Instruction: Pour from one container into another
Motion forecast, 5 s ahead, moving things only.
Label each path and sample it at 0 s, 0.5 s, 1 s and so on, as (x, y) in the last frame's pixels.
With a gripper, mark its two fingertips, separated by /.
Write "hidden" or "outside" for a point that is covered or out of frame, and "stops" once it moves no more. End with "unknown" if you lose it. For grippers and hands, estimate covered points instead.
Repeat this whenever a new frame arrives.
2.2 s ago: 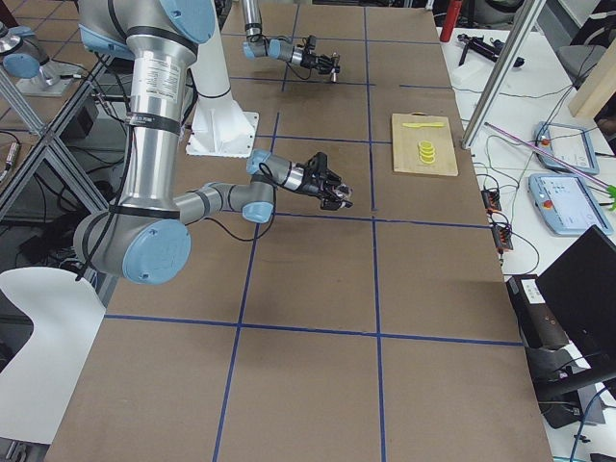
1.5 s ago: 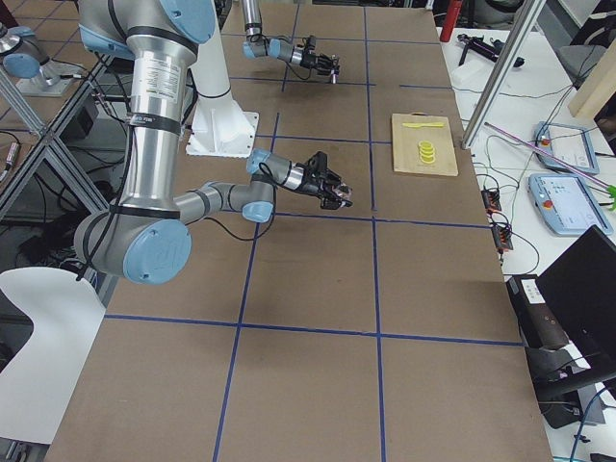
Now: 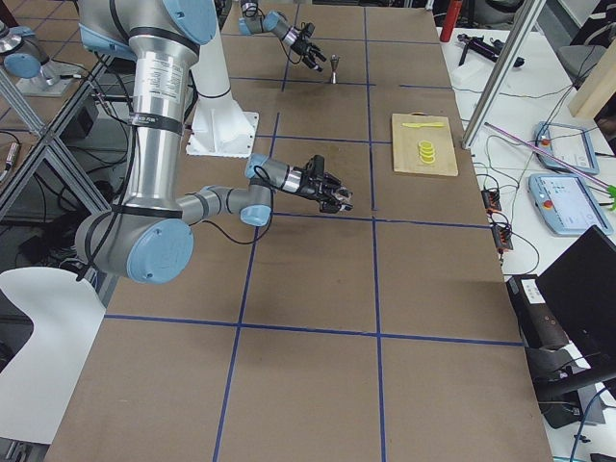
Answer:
small clear glass cup: (344, 198) (341, 204) (334, 208) (324, 212) stops
robot's left gripper: (325, 66)/(322, 75) (316, 68)/(311, 76) (307, 59)/(300, 66) (312, 45)/(304, 52) (314, 42)/(306, 49) stops
robot's right gripper: (352, 197)/(352, 209) (351, 201)/(350, 213) (345, 208)/(344, 219) (333, 209)/(333, 220) (332, 206)/(332, 217) (332, 208)/(332, 219) (331, 210)/(331, 222) (330, 206)/(329, 225) (328, 201)/(327, 221) (321, 207)/(321, 227) (306, 200)/(307, 220)

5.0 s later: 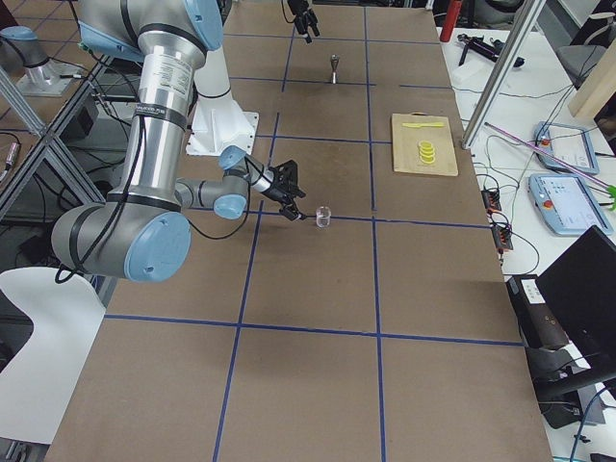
robot's left gripper: (317, 41)/(309, 47) (317, 42)/(309, 48) (320, 39)/(312, 47) (331, 27)/(322, 37) (352, 7)/(341, 19) outside/(356, 3) outside/(351, 1) outside outside outside outside
robot's right gripper: (306, 199)/(306, 220) (292, 191)/(291, 212) (290, 183)/(288, 204) (295, 192)/(298, 215) (312, 224)/(319, 250) (320, 257)/(329, 289) (319, 268)/(326, 302) (314, 283)/(319, 317) (312, 290)/(315, 325) stops

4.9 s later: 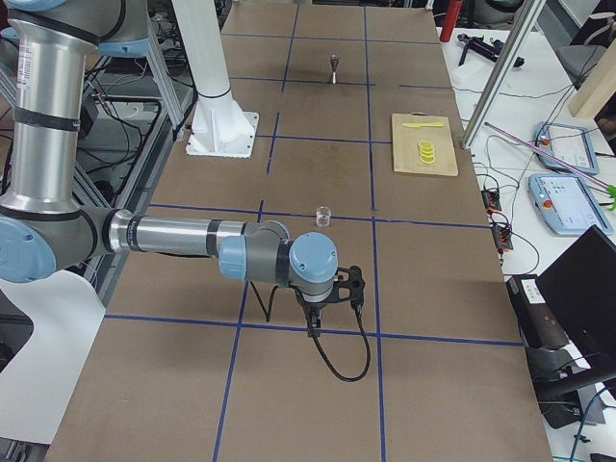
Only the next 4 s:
robot's right gripper: (313, 292)/(313, 327) (312, 298)/(311, 333) (323, 295)/(321, 330) (334, 291)/(331, 326) stops

